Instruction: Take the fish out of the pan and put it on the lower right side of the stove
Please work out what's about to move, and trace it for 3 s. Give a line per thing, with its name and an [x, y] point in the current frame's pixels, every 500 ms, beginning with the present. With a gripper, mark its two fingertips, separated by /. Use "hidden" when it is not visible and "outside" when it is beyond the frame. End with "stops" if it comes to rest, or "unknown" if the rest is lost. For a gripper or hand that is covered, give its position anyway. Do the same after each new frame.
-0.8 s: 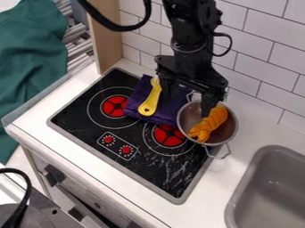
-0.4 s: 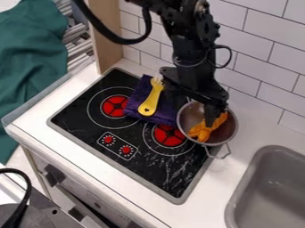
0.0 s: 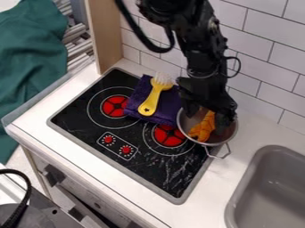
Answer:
orange toy fish: [209, 124] [209, 124] [207, 115] [204, 92] [183, 110] [159, 139] [144, 157]
black robot gripper: [189, 117]/[220, 134] [195, 121]/[224, 135] [199, 114]/[223, 125] [198, 91]/[214, 99] [177, 109]/[193, 116] [151, 137]/[169, 145] [136, 154]/[154, 163]

